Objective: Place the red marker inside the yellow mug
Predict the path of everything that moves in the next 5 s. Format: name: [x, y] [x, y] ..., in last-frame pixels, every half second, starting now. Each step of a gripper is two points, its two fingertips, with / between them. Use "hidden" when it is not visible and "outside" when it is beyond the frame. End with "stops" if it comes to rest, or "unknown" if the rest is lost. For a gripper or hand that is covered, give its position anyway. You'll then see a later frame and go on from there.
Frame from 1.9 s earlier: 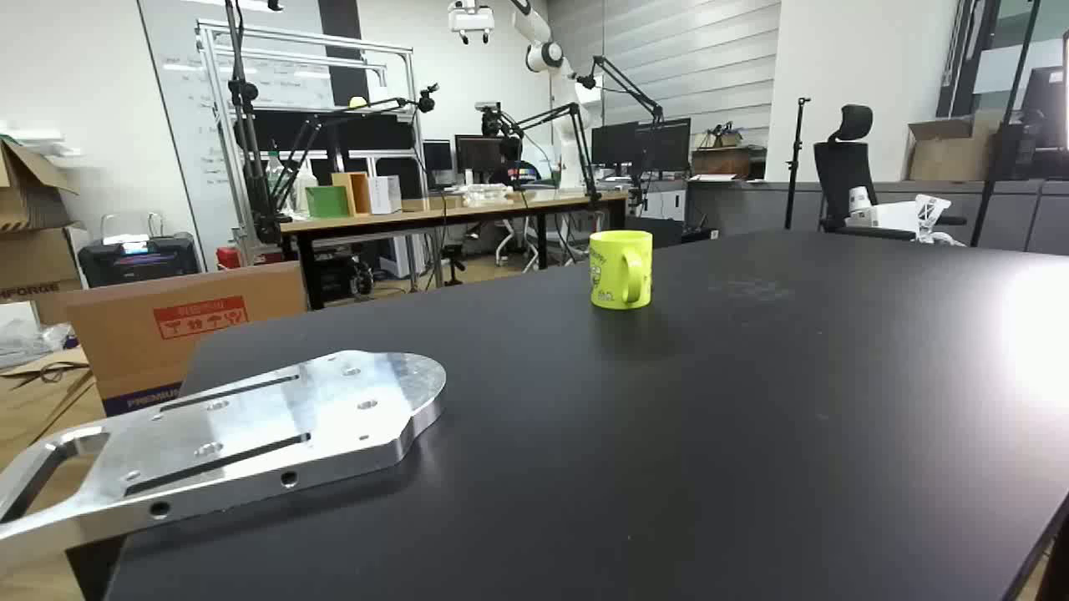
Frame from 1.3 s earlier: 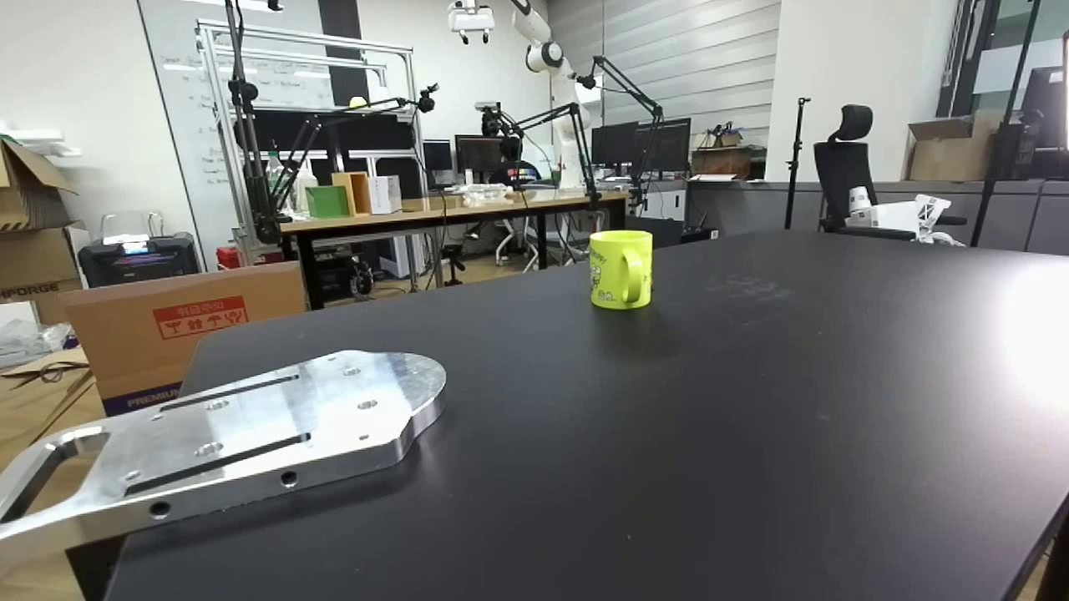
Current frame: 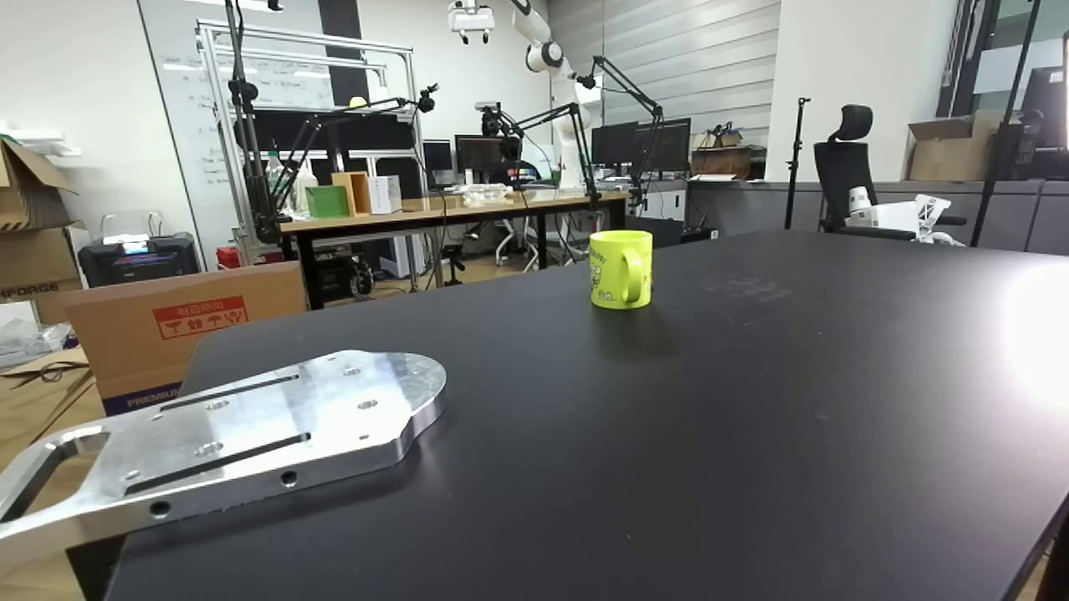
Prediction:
gripper: outside outside outside outside [881, 53]/[828, 51] [770, 104]/[721, 103] [687, 118]/[639, 116] [676, 119]/[628, 117] [664, 146]/[617, 144] [656, 202]/[611, 201] [660, 241]/[615, 242]

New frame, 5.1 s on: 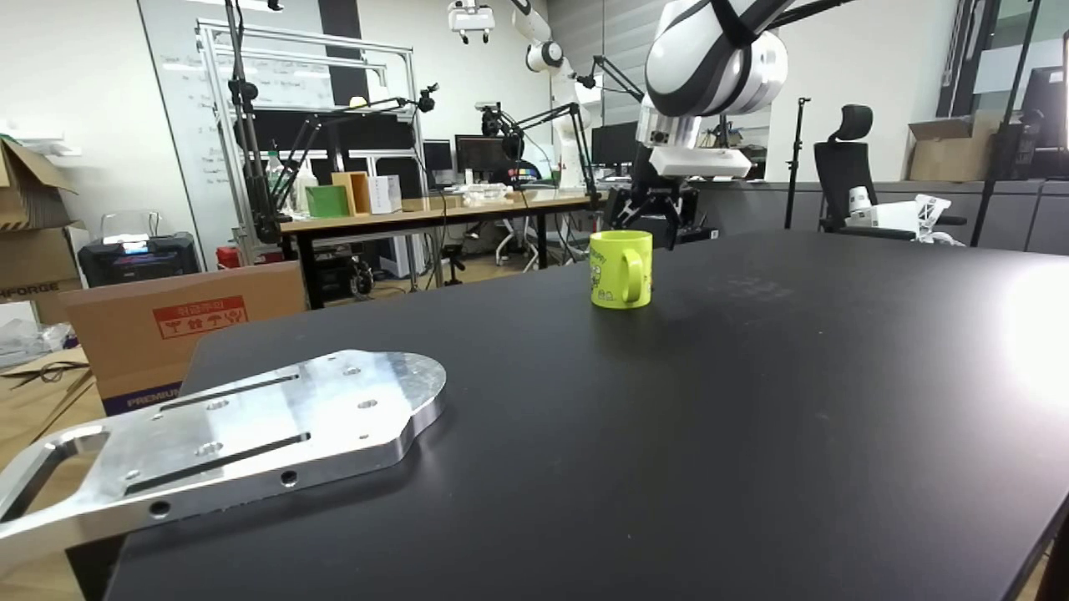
red marker: hidden hidden [636, 274] [661, 269] [681, 266] [685, 264] [687, 264] [689, 264] [699, 261] [683, 224] [651, 178]
gripper: [665, 249]/[620, 251] [679, 270]/[632, 275] [672, 279]/[640, 282] [690, 278]/[682, 279] [696, 244]/[681, 246] [741, 237]/[706, 245] [741, 252]/[699, 260] [725, 269]/[694, 273] [713, 274]/[701, 275] [688, 254]/[677, 254] [651, 186]/[639, 184]

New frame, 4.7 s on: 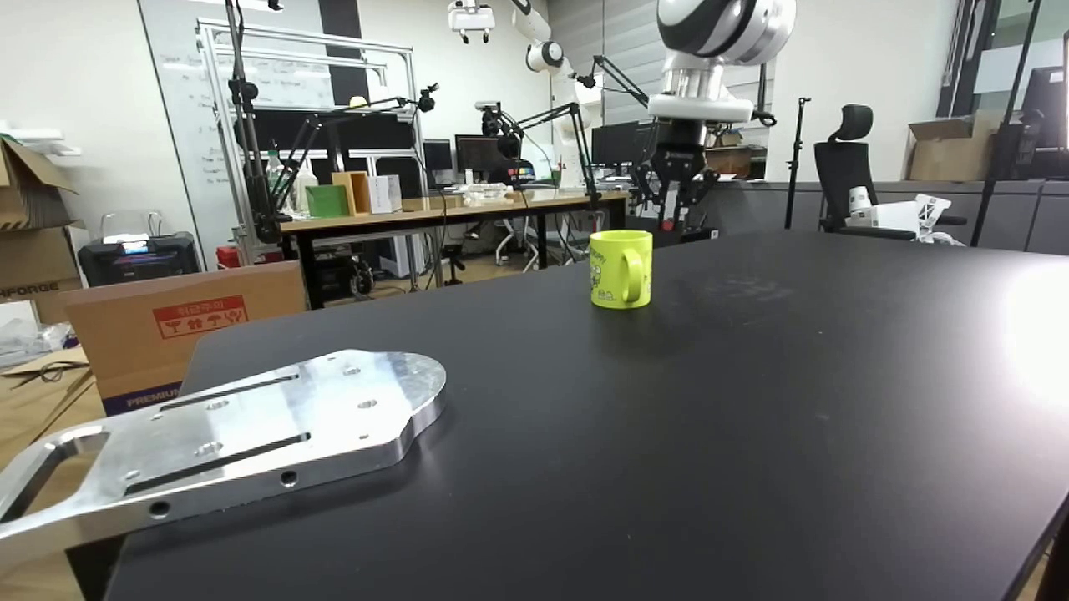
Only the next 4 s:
red marker: [670, 205] [642, 165] [614, 153] [591, 144] [595, 149] [617, 182] [631, 215] [622, 249] [618, 255]
gripper: [672, 232]/[661, 230] [646, 170]/[634, 167] [626, 151]/[613, 148] [590, 115]/[577, 112] [595, 118]/[582, 115] [617, 151]/[604, 149] [632, 186]/[619, 185] [643, 202]/[615, 199] [648, 127]/[593, 120]

